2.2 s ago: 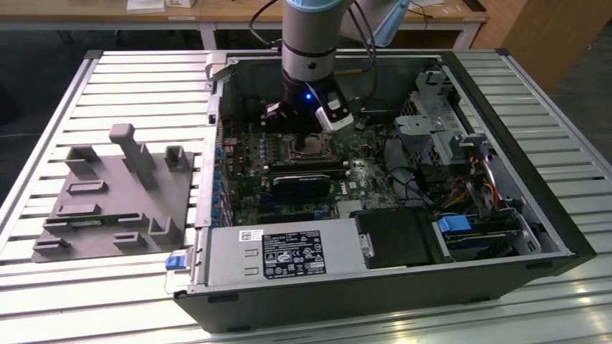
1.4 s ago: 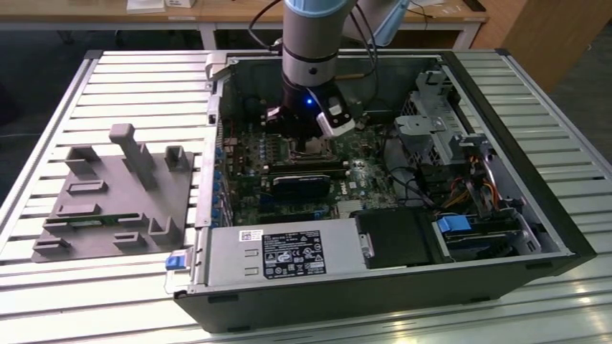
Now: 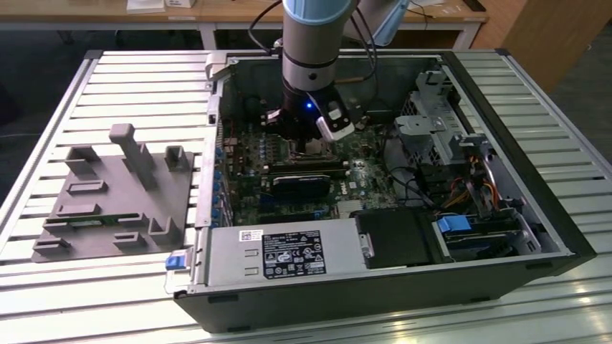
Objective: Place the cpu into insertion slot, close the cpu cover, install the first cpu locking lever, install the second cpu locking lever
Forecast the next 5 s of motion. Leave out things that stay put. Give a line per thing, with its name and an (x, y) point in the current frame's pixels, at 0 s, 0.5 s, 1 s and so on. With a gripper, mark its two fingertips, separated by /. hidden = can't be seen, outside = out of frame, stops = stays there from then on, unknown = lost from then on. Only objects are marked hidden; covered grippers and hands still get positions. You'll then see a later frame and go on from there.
gripper: (301, 153)/(301, 153) (301, 153)/(301, 153) (301, 151)/(301, 151) (301, 149)/(301, 149) (301, 146)/(300, 146) (303, 145)/(303, 145) (306, 144)/(306, 144) (310, 141)/(310, 141) stops

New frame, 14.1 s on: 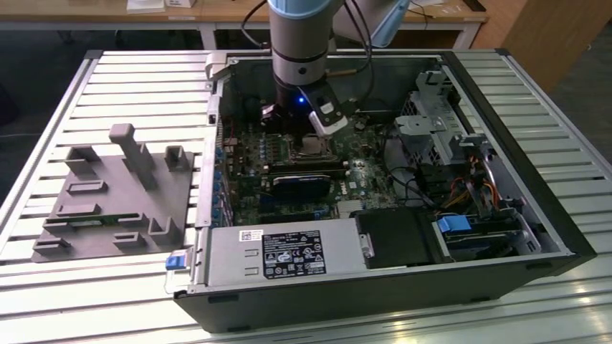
gripper: (299, 147)/(299, 147) (299, 145)/(299, 145) (301, 144)/(300, 144) (305, 143)/(304, 143) (305, 141)/(305, 141) (309, 141)/(309, 141) stops

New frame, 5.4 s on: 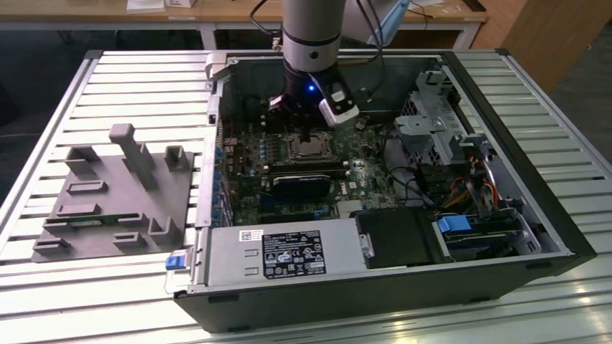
gripper: (306, 143)/(306, 143) (297, 143)/(297, 143) (291, 143)/(291, 143) (286, 142)/(286, 142) (282, 138)/(282, 138) (279, 132)/(279, 132) (277, 126)/(277, 126) (277, 125)/(277, 125) (278, 125)/(278, 125) (285, 124)/(284, 124) (292, 124)/(292, 124)

